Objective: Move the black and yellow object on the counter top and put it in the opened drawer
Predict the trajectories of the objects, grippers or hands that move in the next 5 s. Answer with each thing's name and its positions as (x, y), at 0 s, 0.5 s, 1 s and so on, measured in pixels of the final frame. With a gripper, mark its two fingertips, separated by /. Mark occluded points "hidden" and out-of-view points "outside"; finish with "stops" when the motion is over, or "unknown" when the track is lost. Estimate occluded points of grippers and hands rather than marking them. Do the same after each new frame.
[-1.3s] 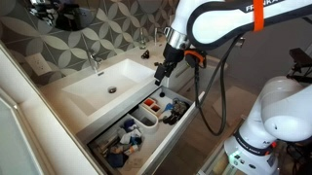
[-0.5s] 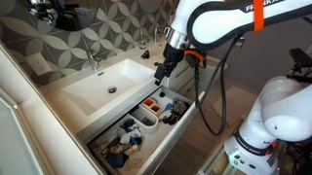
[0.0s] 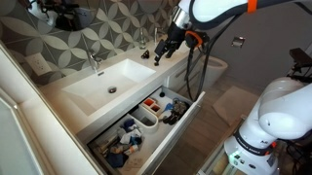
gripper: (168, 56)/(157, 60) (176, 41)/(164, 44) (170, 43)/(158, 44) (171, 48)/(159, 48) (171, 48)/(159, 49) (171, 48)/(159, 48) (169, 54)/(158, 54) (166, 60)/(155, 60) (165, 59)/(154, 60) (165, 62)/(154, 63) (164, 63)/(154, 64)

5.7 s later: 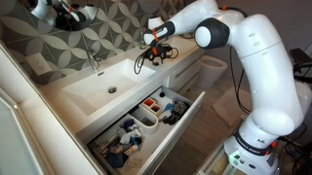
small black and yellow object: (156, 64) (156, 64) (156, 64) (154, 63) (153, 64) (151, 67) (148, 73) (147, 77) (147, 80) (152, 83) (160, 85)
gripper: (162, 63)/(154, 64) (161, 63)/(153, 64) (158, 63)/(154, 64) (156, 61)/(155, 61) (153, 61)/(152, 61) (152, 64)/(152, 64) (149, 71)/(149, 71) (145, 75)/(145, 75) (147, 71)/(146, 71) (152, 69)/(152, 69) (162, 76)/(162, 76)

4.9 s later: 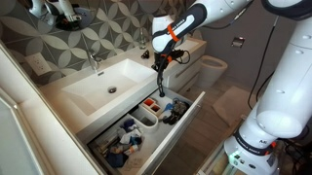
small black and yellow object: (159, 86) (164, 85) (168, 85) (169, 86) (169, 90) (166, 94) (164, 96) (163, 96) (163, 98) (163, 102) (164, 105)
gripper: (161, 75)/(160, 75) (170, 80)/(170, 80) (171, 80)/(171, 80) (170, 83)/(170, 83) (171, 87)/(170, 87) (167, 91)/(167, 92) (164, 94)/(163, 94) (163, 93)/(163, 93) (163, 94)/(163, 94) (160, 98)/(160, 98) (163, 104)/(163, 104)

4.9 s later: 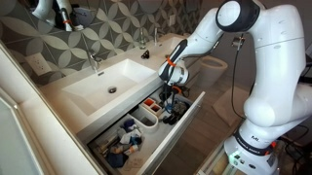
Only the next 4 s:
gripper: (162, 104)/(162, 104) (166, 102)/(165, 102) (166, 100)/(165, 100) (166, 100)/(166, 100) (166, 103)/(165, 103) (166, 104)/(162, 104) (168, 103)/(160, 105) (177, 98)/(167, 101) (185, 91)/(174, 97)

